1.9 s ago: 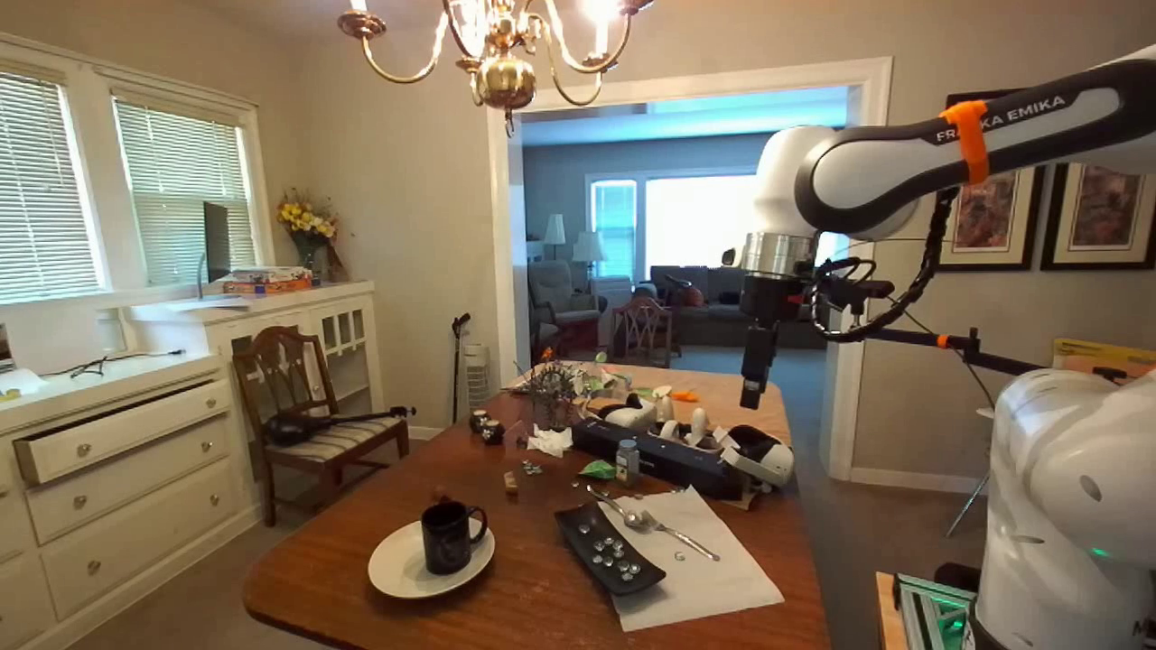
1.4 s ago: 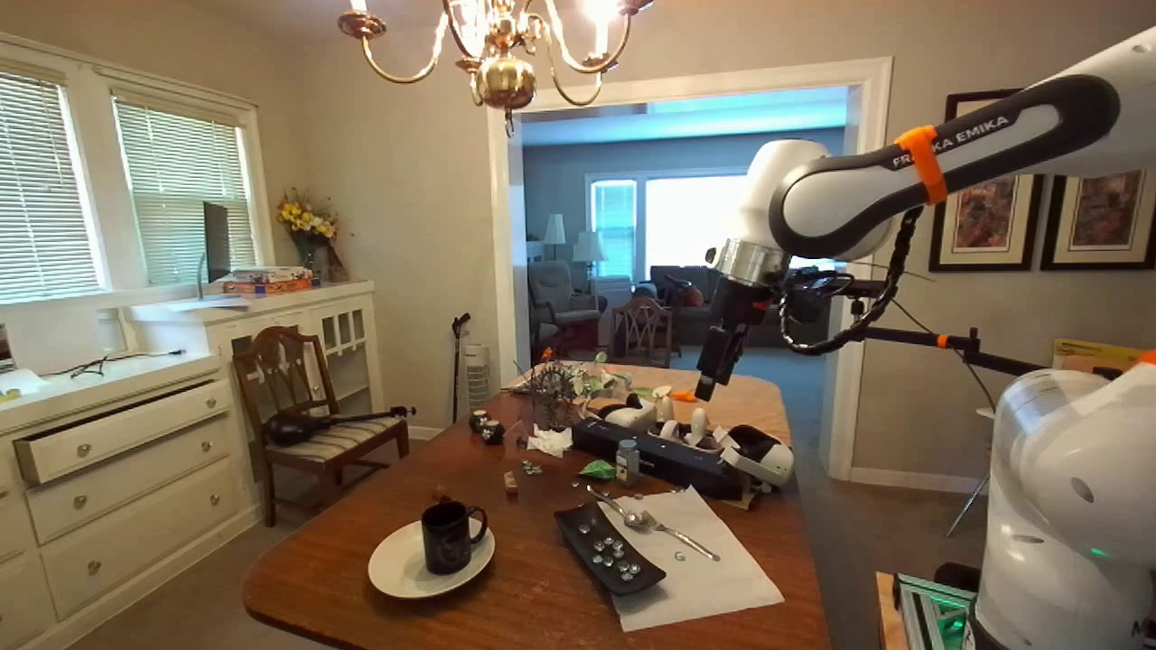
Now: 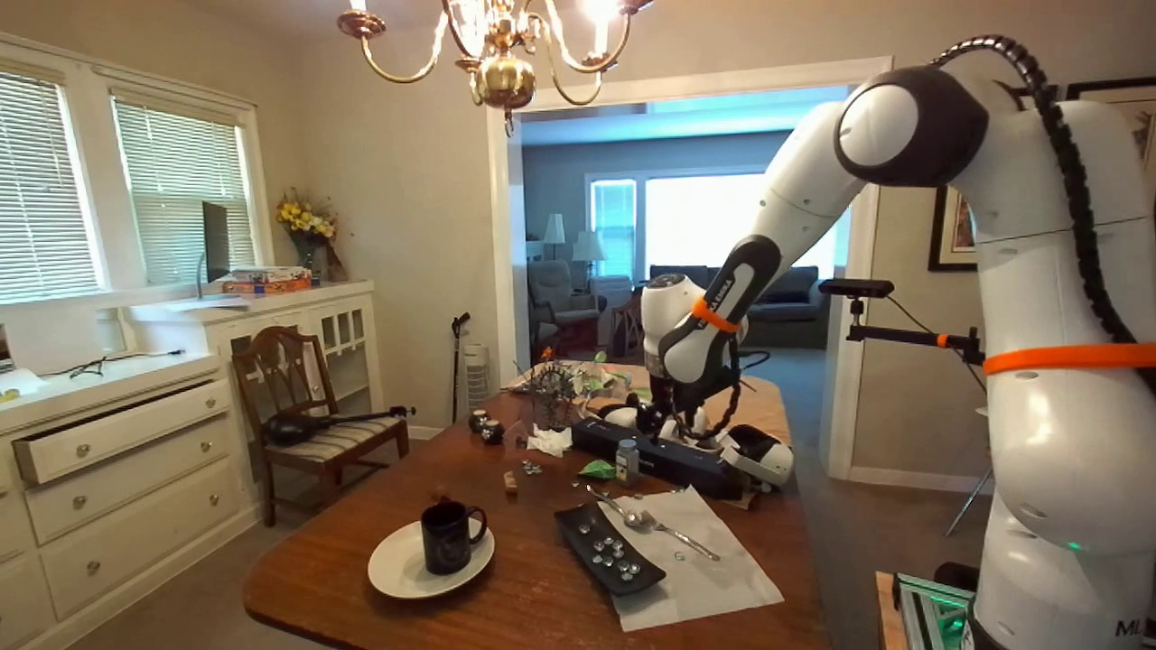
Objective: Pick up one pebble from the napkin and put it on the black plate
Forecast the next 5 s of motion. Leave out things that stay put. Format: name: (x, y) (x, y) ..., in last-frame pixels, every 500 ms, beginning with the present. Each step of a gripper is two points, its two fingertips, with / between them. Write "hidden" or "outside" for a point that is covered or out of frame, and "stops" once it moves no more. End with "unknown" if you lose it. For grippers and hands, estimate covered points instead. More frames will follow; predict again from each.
gripper: (688, 426)/(656, 444) (699, 449)/(664, 465) (692, 449)/(656, 463) (691, 450)/(654, 457) (681, 467)/(644, 471) (672, 479)/(636, 483) (665, 491)/(630, 494) (649, 491)/(626, 493) (639, 491)/(625, 492) (639, 490)/(629, 491) (653, 468)/(644, 470)

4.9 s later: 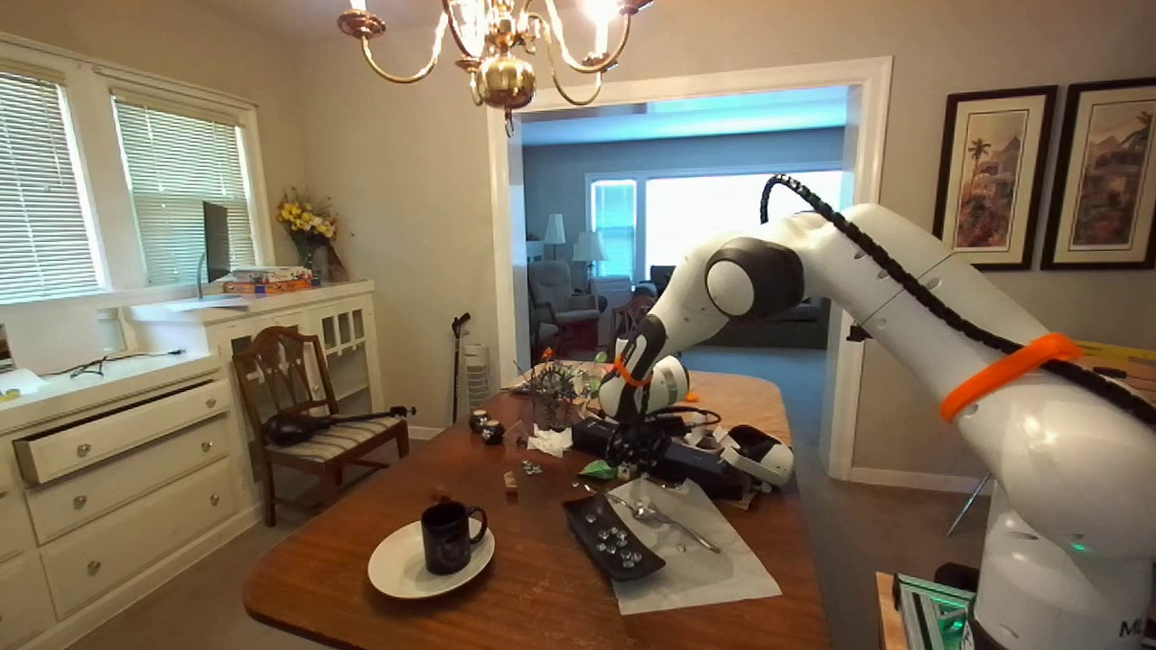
gripper: (650, 473)/(641, 475) (664, 469)/(654, 473) (668, 474)/(668, 474) (679, 481)/(675, 483) (704, 484)/(679, 495) (711, 493)/(691, 500) (705, 497)/(680, 504) (700, 503)/(677, 507) (697, 508)/(676, 512) (693, 510)/(676, 514) (688, 512)/(677, 514)

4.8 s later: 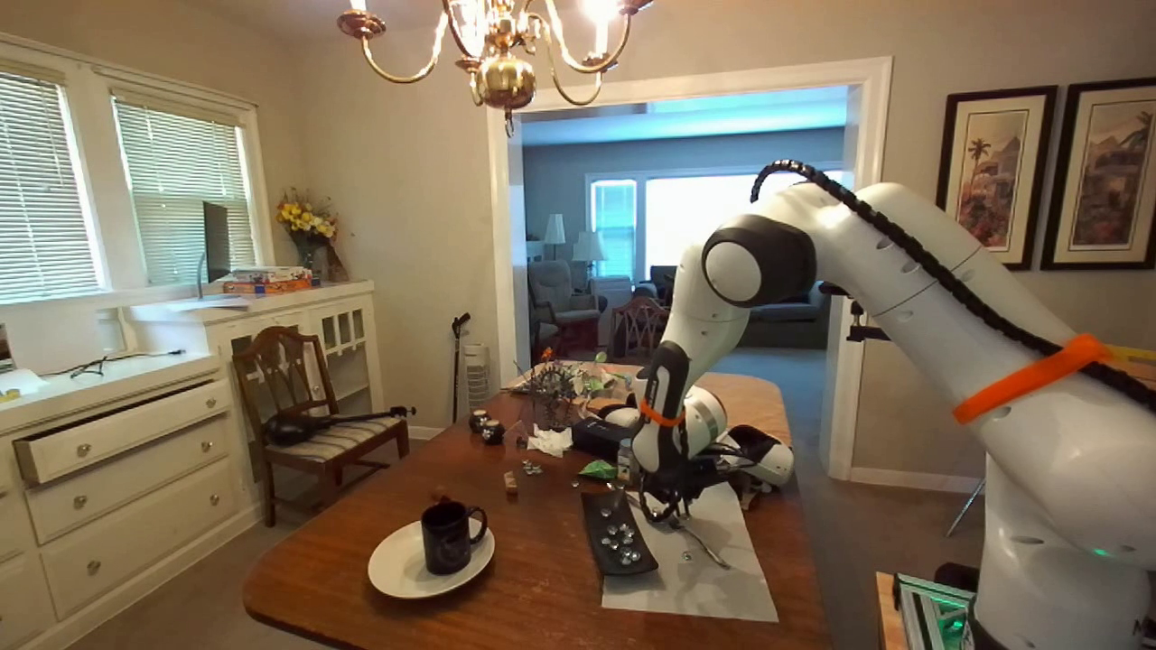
gripper: (687, 512)/(679, 514) (692, 510)/(672, 514) (701, 506)/(673, 508) (698, 504)/(680, 504) (706, 497)/(673, 497) (713, 500)/(673, 500) (709, 515)/(675, 514) (697, 519)/(669, 517) stops

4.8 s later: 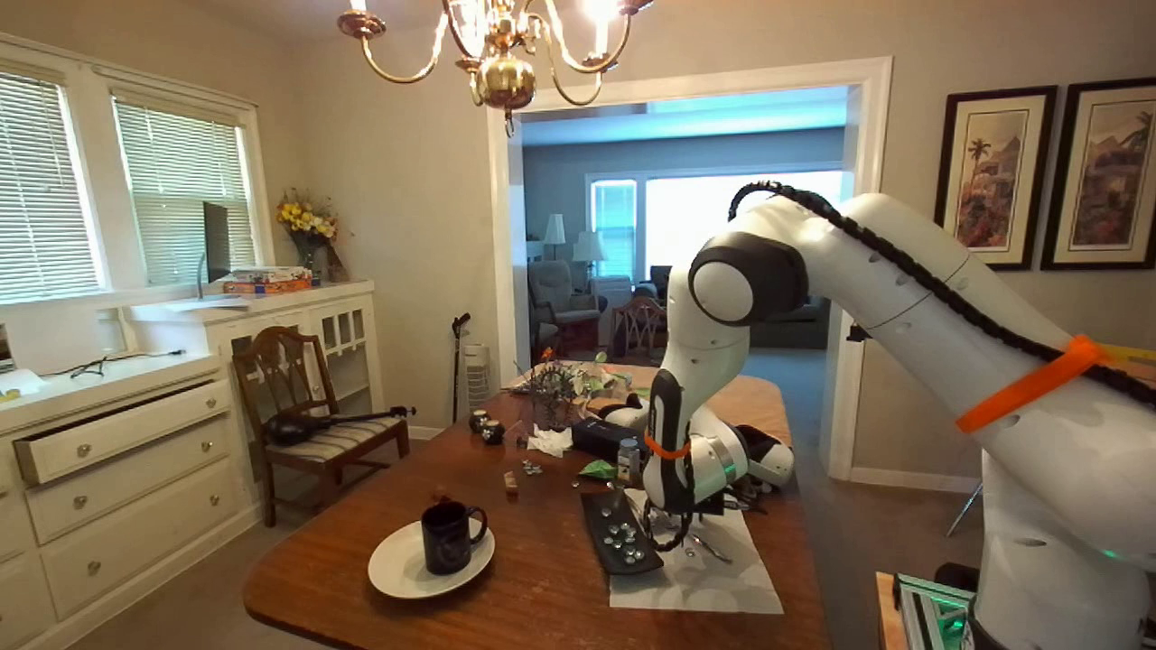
gripper: (698, 517)/(671, 514) (698, 515)/(673, 513) (693, 513)/(675, 511) (686, 512)/(681, 511) (685, 512)/(681, 511) (681, 505)/(676, 505) (674, 495)/(669, 496) (674, 498)/(669, 499) (636, 509)/(631, 510) (648, 523)/(636, 525) (663, 522)/(630, 529)

